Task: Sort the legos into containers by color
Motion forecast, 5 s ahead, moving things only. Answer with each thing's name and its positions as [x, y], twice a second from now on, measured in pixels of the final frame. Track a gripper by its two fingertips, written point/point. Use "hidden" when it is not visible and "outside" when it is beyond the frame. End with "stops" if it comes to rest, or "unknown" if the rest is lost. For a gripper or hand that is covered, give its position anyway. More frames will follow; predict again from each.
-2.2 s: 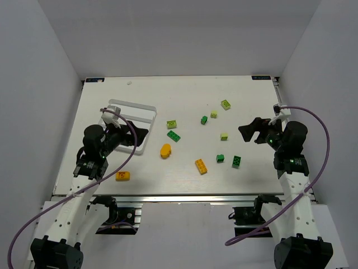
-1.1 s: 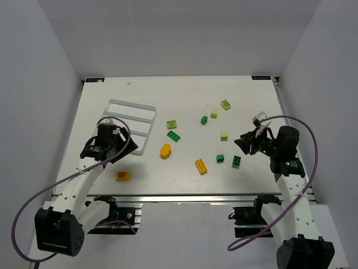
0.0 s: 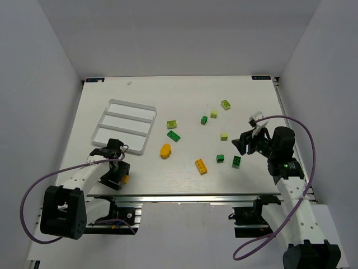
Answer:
orange rectangular brick: [123, 177] [121, 168] [119, 138] [121, 134] [122, 138] hidden [122, 138] stops
orange oval brick: [166, 151] [166, 151] [166, 151] [166, 151] [166, 151] [166, 151] [166, 151] [155, 140] [138, 131] [132, 138] [133, 141]
robot's left gripper: [119, 187]/[126, 175] [120, 171]/[123, 164] [120, 145]/[123, 139] [116, 140]/[123, 130] [140, 126]/[143, 125] [160, 137]/[173, 141] [161, 145]/[172, 150] [161, 140]/[169, 143] [132, 130]/[141, 130] [123, 135]/[137, 134] [128, 131]/[134, 130]
robot's right gripper: [232, 140]/[241, 134] [232, 140]/[241, 134] [232, 140]/[241, 134] [232, 140]/[241, 134] [229, 143]/[237, 135] [225, 146]/[234, 137] [225, 146]/[234, 137] [226, 146]/[235, 137] [225, 146]/[234, 137] [221, 150]/[229, 140] [206, 166]/[213, 153]

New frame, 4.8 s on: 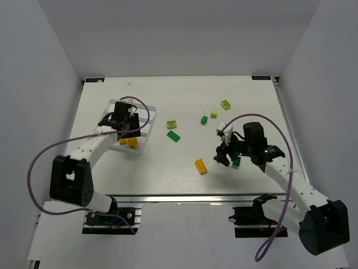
long orange plate: [201, 166] hidden [201, 166] hidden hidden hidden [136, 143] stops
robot's left gripper: [127, 134]/[138, 133] [118, 123]/[128, 123] [118, 124]/[128, 123] [116, 123]/[126, 123] [108, 124]/[119, 124] [105, 123]/[116, 123] [108, 123]/[119, 123] [122, 122]/[129, 123] [151, 128]/[158, 128] [169, 137]/[181, 132] [169, 141]/[181, 135]
robot's right gripper: [213, 158]/[220, 146] [202, 173]/[210, 160] [195, 172]/[206, 162] [197, 165]/[201, 161] [154, 137]/[155, 131] [137, 141]/[138, 135] [134, 142]/[135, 135] [138, 137]/[141, 127] [191, 125]/[201, 116] [217, 130]/[222, 126] [219, 132]/[226, 127]

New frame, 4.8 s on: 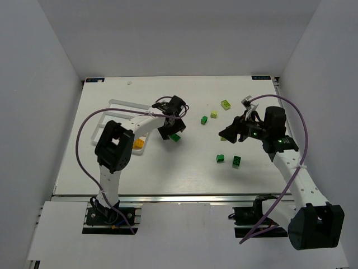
long green plate: [173, 136] [173, 136] [173, 136] [163, 127] [147, 119] [133, 117] [129, 123] hidden hidden hidden hidden
robot's left gripper: [169, 138]/[180, 132] [169, 141]/[180, 135] [170, 139]/[177, 135] [161, 137]/[167, 135] [138, 118]/[142, 115] [131, 121]/[134, 116] [125, 126]/[132, 116] [137, 116]/[137, 116] [142, 125]/[152, 125] [137, 120]/[148, 122] [135, 119]/[146, 120]
robot's right gripper: [219, 132]/[226, 128] [220, 132]/[226, 127] [220, 132]/[227, 126] [220, 133]/[227, 127] [220, 132]/[227, 127] [221, 132]/[227, 127] [219, 135]/[227, 128] [221, 136]/[227, 131] [219, 155]/[228, 144] [215, 161]/[224, 153] [217, 160]/[221, 156]

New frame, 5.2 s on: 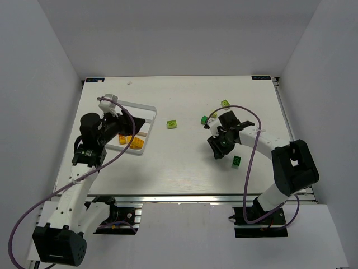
robot's left gripper: [133, 118]/[144, 120] [117, 116]/[131, 117] [109, 115]/[124, 116] [110, 115]/[125, 116] [116, 114]/[129, 116] [152, 120]/[159, 123] [189, 121]/[199, 125] [196, 116]/[206, 121] [200, 116]/[208, 119] [194, 119]/[198, 120] [144, 106]/[148, 106]
robot's right gripper: [215, 157]/[220, 153] [163, 122]/[165, 116] [141, 117]/[144, 111] [137, 122]/[140, 116] [139, 124]/[143, 116] [202, 108]/[213, 101] [234, 128]/[234, 128] [232, 131]/[239, 127] [231, 132]/[237, 128] [229, 134]/[237, 129] [229, 135]/[229, 135]

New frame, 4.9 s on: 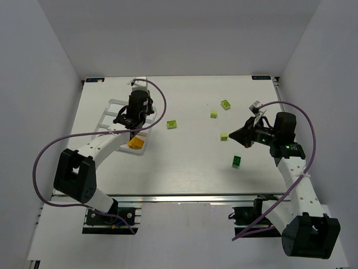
dark green rectangular brick: [237, 161] [237, 161] [237, 161] [237, 161] [237, 161] [237, 161] [237, 161] [234, 155] [195, 128] hidden hidden
robot's left gripper: [145, 103]/[149, 103] [138, 122]/[142, 122] [135, 121]/[148, 121] [131, 113]/[143, 113] [131, 119]/[144, 121] [131, 119]/[144, 121] [131, 119]/[143, 121] [130, 119]/[143, 121] [118, 118]/[131, 120] [112, 118]/[126, 118] [113, 118]/[127, 119]
robot's right gripper: [229, 135]/[229, 135] [227, 138]/[230, 135] [226, 140]/[231, 134] [231, 149]/[239, 139] [233, 163]/[245, 154] [230, 160]/[245, 158] [229, 159]/[242, 159] [231, 159]/[237, 159] [188, 121]/[192, 117] [143, 127]/[145, 121] [137, 119]/[139, 114]

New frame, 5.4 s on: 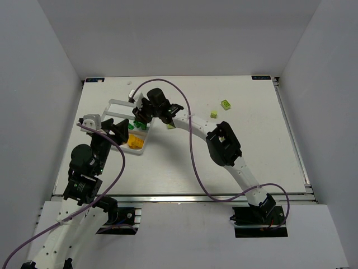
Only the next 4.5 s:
lime rectangular brick: [172, 124] hidden hidden [172, 124] [172, 124] hidden hidden hidden hidden [142, 112]
robot's left gripper: [113, 118]/[127, 118] [116, 118]/[130, 119] [132, 119]/[133, 119] [156, 123]/[167, 125] [164, 121]/[175, 128] [170, 119]/[177, 129] [172, 121]/[175, 125] [155, 99]/[160, 101] [140, 101]/[146, 101] [135, 104]/[145, 104]
robot's right gripper: [135, 120]/[138, 114] [133, 126]/[138, 117] [138, 119]/[143, 110] [194, 122]/[200, 112] [212, 153]/[213, 141] [213, 153]/[214, 140] [213, 152]/[214, 139] stops

